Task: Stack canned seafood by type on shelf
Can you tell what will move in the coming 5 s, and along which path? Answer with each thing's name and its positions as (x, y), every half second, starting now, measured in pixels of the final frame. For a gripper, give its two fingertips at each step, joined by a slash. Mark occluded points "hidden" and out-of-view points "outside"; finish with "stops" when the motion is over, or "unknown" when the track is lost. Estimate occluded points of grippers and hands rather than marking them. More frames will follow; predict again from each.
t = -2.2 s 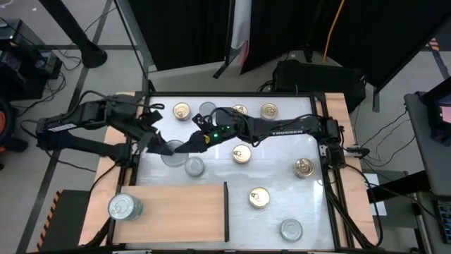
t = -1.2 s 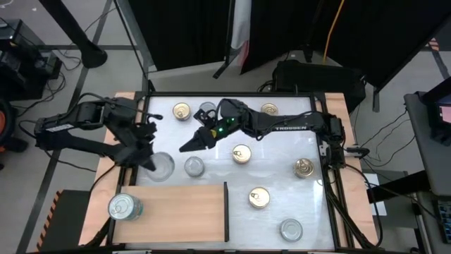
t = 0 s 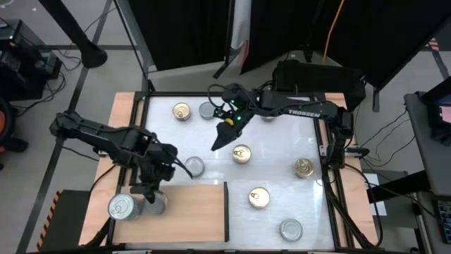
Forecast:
silver tuna can: (155, 202) (158, 207) (158, 210) stops
robot's left gripper: (155, 199)/(151, 204) (160, 198)/(156, 205) (159, 199)/(153, 207) (170, 166)/(170, 174) (178, 123)/(180, 127) (179, 111)/(180, 113) (184, 130)/(184, 130) (183, 143)/(183, 144) (183, 149)/(183, 150) (188, 147)/(188, 148) (188, 147)/(188, 148)
robot's right gripper: (212, 150)/(216, 148) (216, 150)/(220, 148) (216, 150)/(220, 148) (213, 135)/(218, 132) (222, 104)/(224, 102) (228, 103)/(228, 103) (269, 141)/(269, 141) (302, 213)/(302, 213) (294, 228)/(294, 228) (291, 220)/(291, 220) (291, 219)/(291, 219)

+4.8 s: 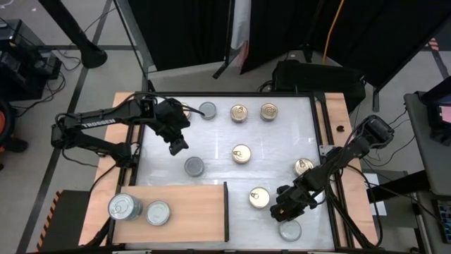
silver can with green label: (290, 230) (290, 231) (290, 231) (289, 232) (289, 228) (286, 219) (282, 215) (281, 214) (280, 212) (280, 210) (273, 190)
robot's left gripper: (188, 147)/(188, 148) (188, 147)/(188, 147) (188, 147)/(188, 147) (188, 147)/(188, 147) (188, 147)/(188, 147) (188, 146)/(188, 147) (188, 147)/(188, 148) (188, 145)/(188, 145) (188, 143)/(188, 144) (193, 141)/(193, 141) (216, 132)/(213, 140)
robot's right gripper: (289, 221)/(289, 221) (291, 218)/(291, 218) (290, 222)/(290, 222) (293, 221)/(293, 221) (291, 221)/(291, 221) (290, 211)/(290, 211) (285, 192)/(288, 191) (283, 215)/(290, 201) (279, 217)/(285, 204) (280, 211)/(283, 206) (277, 193)/(278, 188)

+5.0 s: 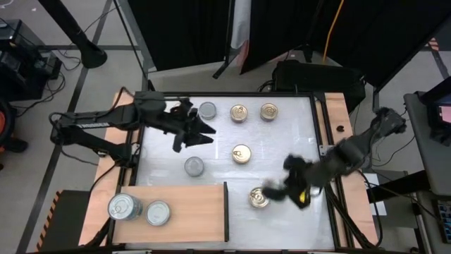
silver can with green label: (273, 190) (238, 148) (214, 130) (200, 127) (171, 159) (172, 167) (228, 160) (246, 151) (241, 147) stops
robot's left gripper: (216, 132)/(213, 140) (215, 125)/(215, 140) (210, 125)/(207, 140) (174, 102)/(173, 112) (155, 92)/(153, 100) (159, 114)/(154, 121) (168, 153)/(167, 156) (154, 223)/(154, 223) (162, 220)/(162, 220) (164, 210)/(164, 210) (173, 207)/(173, 207)
robot's right gripper: (277, 193)/(278, 188) (240, 135)/(241, 129) (225, 135)/(225, 128) (213, 135)/(213, 124) (174, 164)/(173, 154) (177, 176)/(175, 167) (237, 166)/(235, 156) (256, 159)/(255, 149) (246, 152)/(246, 143) stops

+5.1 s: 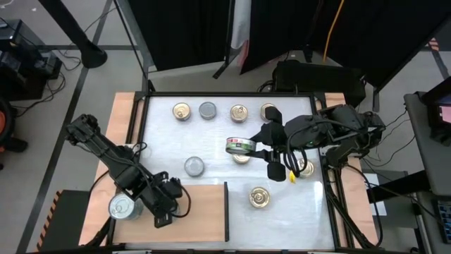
silver can with green label: (241, 146) (228, 157) (189, 180) (170, 198) (168, 203) (168, 207) (171, 207) (185, 208) (198, 209) (204, 209) (204, 208)
robot's left gripper: (175, 205)/(175, 205) (169, 203)/(169, 203) (159, 164)/(159, 165) (150, 126)/(150, 126) (147, 121)/(147, 121) (147, 121)/(147, 121) (147, 119)/(147, 119) (147, 117)/(147, 117) (147, 118)/(147, 118) (146, 117)/(146, 118) (159, 148)/(159, 148)
robot's right gripper: (246, 153)/(246, 143) (236, 164)/(234, 154) (197, 184)/(194, 173) (178, 203)/(174, 195) (175, 206)/(171, 199) (174, 209)/(170, 203) (175, 214)/(169, 206) (173, 214)/(168, 205) (184, 200)/(181, 189) (202, 207)/(201, 191) (207, 210)/(207, 191)

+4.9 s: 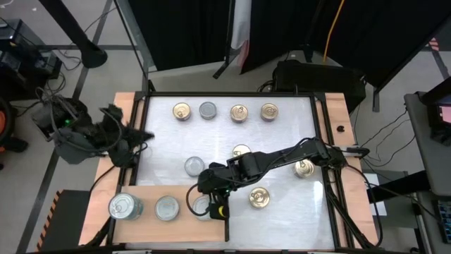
silver can with green label: (204, 208) (204, 208) (204, 208) (204, 208) (204, 208) (204, 208) (204, 207) (204, 207) (203, 207) (200, 206) (187, 210)
robot's left gripper: (156, 137)/(156, 137) (177, 202)/(178, 202) (193, 229)/(193, 230) (190, 217)/(192, 221) (192, 208)/(197, 219) (188, 211)/(192, 223) (191, 207)/(195, 219) (192, 205)/(197, 216) (192, 205)/(196, 216) (188, 204)/(192, 216) (177, 207)/(180, 220)
robot's right gripper: (207, 210)/(207, 191) (211, 204)/(211, 191) (215, 205)/(214, 196) (220, 205)/(218, 198) (220, 209)/(214, 196) (219, 210)/(213, 197) (218, 209)/(212, 196) (217, 209)/(211, 196) (216, 209)/(210, 196) (211, 210)/(205, 196) (198, 212)/(193, 198)

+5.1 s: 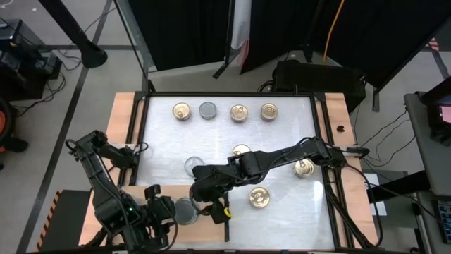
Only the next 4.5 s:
silver can with green label: (185, 211) (180, 210) (175, 210) (173, 209) (169, 208) (167, 208) stops
robot's left gripper: (176, 208)/(179, 221) (170, 207)/(173, 220) (165, 208)/(168, 221) (162, 207)/(165, 219) (158, 207)/(162, 219) (155, 209)/(159, 220) (153, 210)/(158, 220) (148, 213)/(153, 222) (159, 191)/(164, 200) (172, 125)/(179, 133)
robot's right gripper: (197, 213)/(191, 198) (192, 211)/(187, 197) (186, 211)/(182, 196) (184, 210)/(180, 196) (181, 210)/(177, 196) (179, 209)/(175, 194) (178, 209)/(174, 195) (178, 207)/(174, 192) (205, 169)/(203, 154) (244, 115)/(245, 108)

